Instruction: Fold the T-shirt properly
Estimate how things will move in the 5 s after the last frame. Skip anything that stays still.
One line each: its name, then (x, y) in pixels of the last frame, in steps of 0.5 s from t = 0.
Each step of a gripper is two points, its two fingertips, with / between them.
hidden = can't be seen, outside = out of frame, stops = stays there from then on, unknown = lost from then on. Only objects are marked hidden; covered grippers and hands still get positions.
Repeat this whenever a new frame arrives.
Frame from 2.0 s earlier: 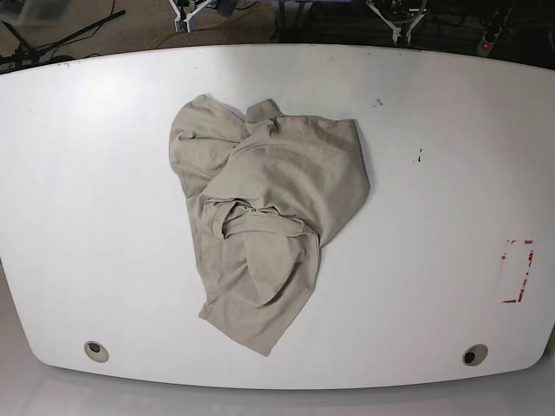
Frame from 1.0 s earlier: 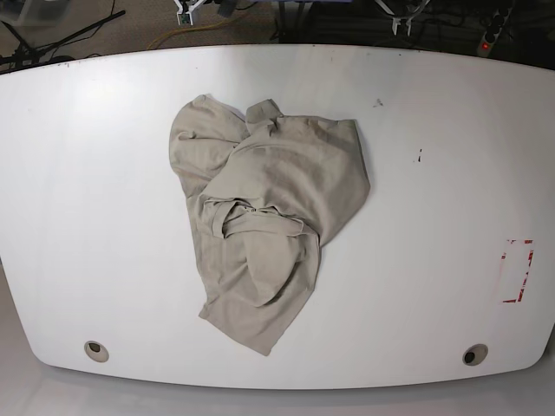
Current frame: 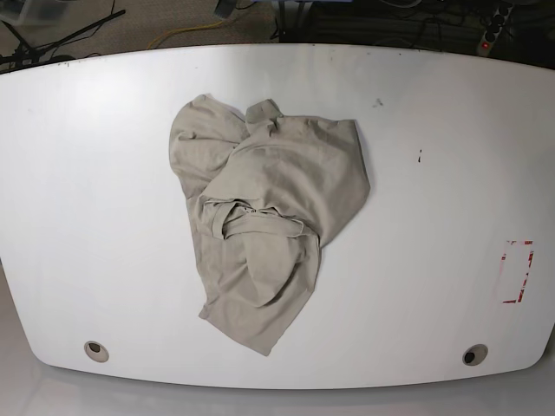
robot's left gripper: outside (455, 15)/(415, 9) (471, 84)/(429, 79) (449, 134)/(401, 122) (428, 145)/(382, 128) (434, 141)/(387, 124) (432, 137)/(386, 121) stops
robot's right gripper: outside (176, 8)/(162, 10) (163, 61)/(149, 63) (176, 96)/(142, 100) (185, 155)/(150, 163) (190, 203)/(157, 213) (222, 214)/(194, 228) (219, 229)/(192, 238) (230, 225)/(203, 235) (222, 220)/(212, 223) (213, 216)/(209, 218)

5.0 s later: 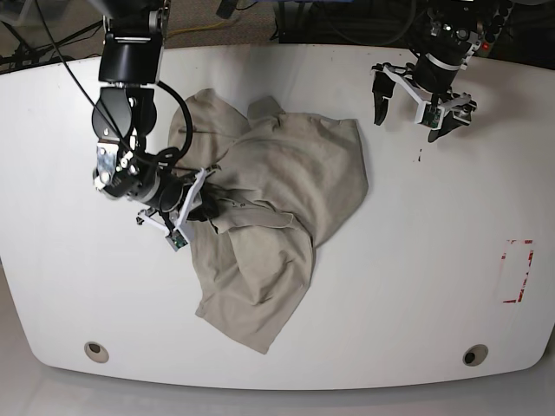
beige T-shirt: (261, 205) (258, 194) (255, 183) (253, 174) (253, 174) (252, 174) (245, 182) (234, 196) (222, 210) (218, 255) (214, 300)
robot's left gripper: (429, 135)/(383, 120) (429, 135)/(383, 121) (428, 134)/(383, 120) (428, 134)/(383, 120) (428, 135)/(383, 121) (428, 135)/(384, 122) (428, 138)/(384, 124) (402, 138)/(358, 119) (379, 146)/(337, 121) (342, 158)/(302, 128) (311, 186)/(271, 159)
robot's right gripper: (213, 216)/(209, 218) (210, 179)/(206, 181) (217, 160)/(200, 171) (209, 173)/(181, 188) (196, 175)/(171, 183) (219, 159)/(196, 168) (208, 160)/(203, 162) (197, 213)/(195, 215) (188, 329)/(185, 330) (190, 412)/(187, 414) outside

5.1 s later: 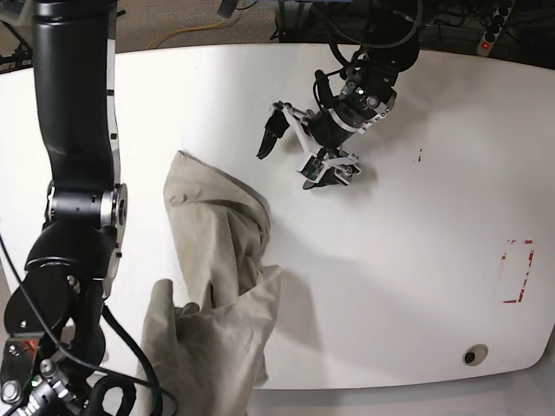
beige T-shirt: (213, 309) (213, 323) (212, 329) (209, 328) (207, 327) (211, 324) (225, 324) (255, 334) (269, 320) (247, 265) (238, 236)
robot's left gripper: (305, 190)/(266, 163) (318, 223)/(277, 201) (303, 245)/(262, 229) (294, 246)/(255, 236) (260, 238)/(241, 232) (269, 237)/(266, 236) (355, 286)/(351, 285) (477, 328)/(473, 328) (481, 278)/(477, 277) (466, 238)/(463, 237) (458, 196)/(455, 195)
robot's right gripper: outside outside outside outside outside outside outside outside outside (82, 339)/(80, 340) (73, 247)/(72, 247)

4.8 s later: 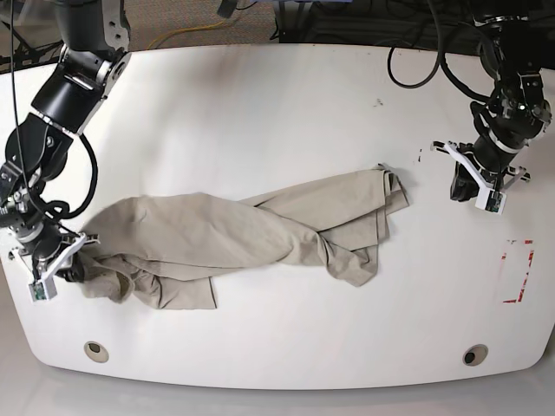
beige T-shirt: (238, 237) (238, 234) (238, 233) (239, 232) (242, 236) (243, 261) (256, 305) (258, 311) (256, 238) (261, 201) (263, 189)
robot's left gripper: (461, 208)/(457, 207) (444, 193)/(437, 192) (415, 215)/(382, 208) (387, 211)/(359, 204) (387, 209)/(385, 209) (428, 288)/(426, 287) (494, 368)/(492, 368) (484, 320)/(481, 320) (474, 229)/(471, 229) (468, 180)/(466, 179) (465, 162)/(463, 162)
robot's right gripper: (78, 283)/(76, 283) (80, 227)/(79, 227) (92, 204)/(91, 204) (90, 203)/(89, 202) (88, 222)/(87, 222) (82, 321)/(80, 321) outside (70, 356)/(68, 356) (79, 248)/(78, 248) (93, 185)/(92, 184) (100, 160)/(95, 159)

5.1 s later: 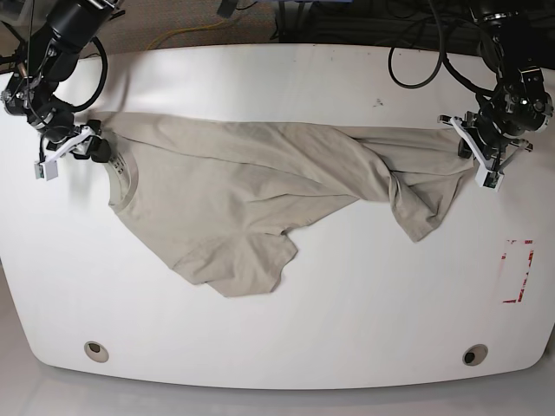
robot's left gripper: (466, 162)/(464, 162) (467, 163)/(465, 162) (467, 164)/(465, 163) (467, 170)/(464, 170) (467, 171)/(465, 171) (470, 181)/(468, 180) (475, 187)/(462, 183) (492, 229)/(458, 222) (479, 239)/(449, 239) (446, 235)/(418, 232) (426, 230)/(421, 229)
robot's right gripper: (103, 163)/(88, 160) (119, 187)/(92, 188) (146, 237)/(121, 237) (156, 260)/(132, 258) (161, 246)/(138, 244) (193, 237)/(175, 240) (183, 237)/(181, 237) stops

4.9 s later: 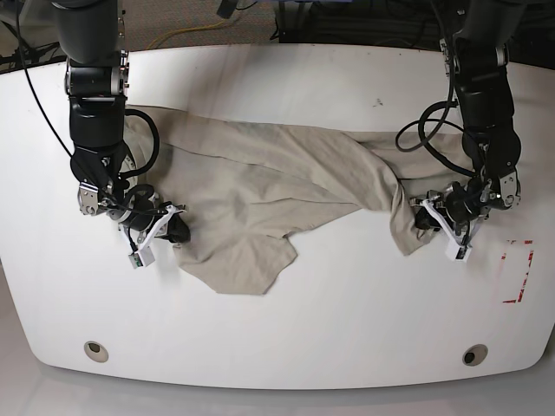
beige T-shirt: (271, 188) (271, 211) (272, 234) (277, 255) (295, 265) (314, 276) (317, 250) (310, 200) (306, 182) (307, 173) (308, 170)
robot's left gripper: (429, 231)/(418, 229) (428, 229)/(427, 229) (448, 257)/(446, 257) (487, 298)/(485, 298) outside (552, 348)/(550, 348) (532, 266)/(530, 266) (518, 180)/(517, 180) (513, 140)/(512, 140) (513, 140)/(481, 129) (515, 175)/(480, 161)
robot's right gripper: (184, 237)/(182, 237) (185, 239)/(183, 240) (167, 275)/(165, 275) (136, 346)/(134, 346) outside (89, 367)/(88, 368) (96, 275)/(94, 275) (115, 197)/(113, 197) (119, 166)/(118, 166) (124, 154)/(122, 154) (126, 155)/(125, 155)

